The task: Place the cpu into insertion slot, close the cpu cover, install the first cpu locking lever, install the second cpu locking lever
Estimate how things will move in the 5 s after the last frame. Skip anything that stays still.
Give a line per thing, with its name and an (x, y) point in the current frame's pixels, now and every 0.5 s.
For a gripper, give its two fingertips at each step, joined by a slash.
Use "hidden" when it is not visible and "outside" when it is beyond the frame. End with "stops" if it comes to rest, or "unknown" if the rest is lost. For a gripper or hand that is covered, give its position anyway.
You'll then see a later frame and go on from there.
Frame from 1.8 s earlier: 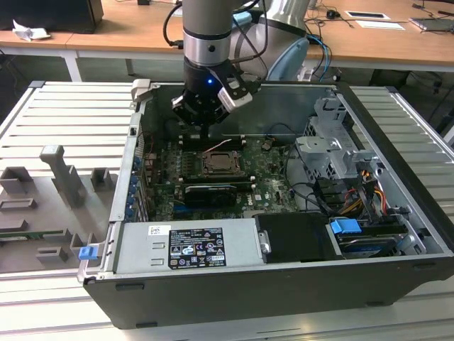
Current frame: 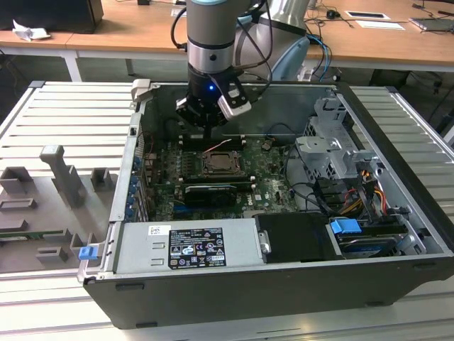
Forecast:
gripper: (207, 141)/(207, 141) (208, 141)/(207, 141) (208, 141)/(208, 141) (210, 142)/(210, 142) (211, 145)/(210, 145) (216, 146)/(215, 146) (218, 145)/(217, 145) (220, 146)/(220, 146) (222, 147)/(221, 147) (223, 147)/(223, 147) (225, 149)/(225, 149)

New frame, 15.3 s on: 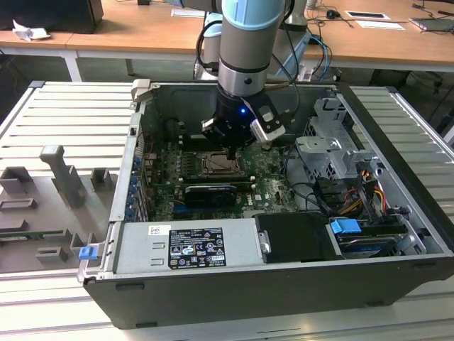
gripper: (231, 160)/(231, 160) (231, 158)/(231, 158) (232, 160)/(231, 160) (232, 166)/(231, 166) (224, 167)/(224, 167) (221, 168)/(221, 168) (220, 169)/(220, 169) (218, 171)/(218, 171) (217, 173)/(217, 173) (214, 174)/(213, 174) (209, 175)/(209, 175)

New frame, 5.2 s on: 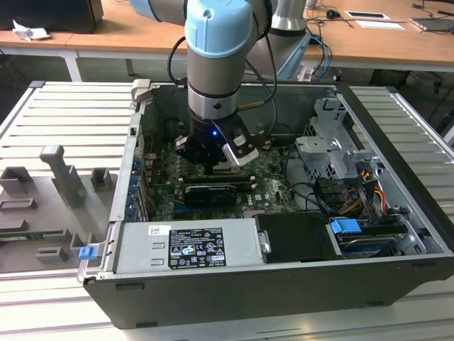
gripper: (209, 175)/(208, 175) (205, 175)/(205, 175) (201, 174)/(200, 174) (200, 174)/(200, 174) (200, 175)/(200, 175) (200, 175)/(200, 175) (200, 176)/(200, 176) (200, 176)/(200, 176) (200, 176)/(200, 176) (200, 169)/(199, 169) (200, 164)/(199, 164)

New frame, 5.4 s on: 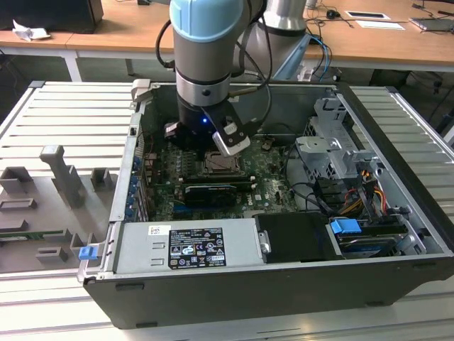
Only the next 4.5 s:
gripper: (200, 162)/(200, 162) (214, 161)/(214, 161) (219, 164)/(219, 164) (216, 168)/(215, 168) (212, 171)/(212, 171) (210, 175)/(210, 175) (206, 175)/(205, 175) (205, 175)/(205, 175) (203, 177)/(203, 177) (202, 177)/(201, 177)

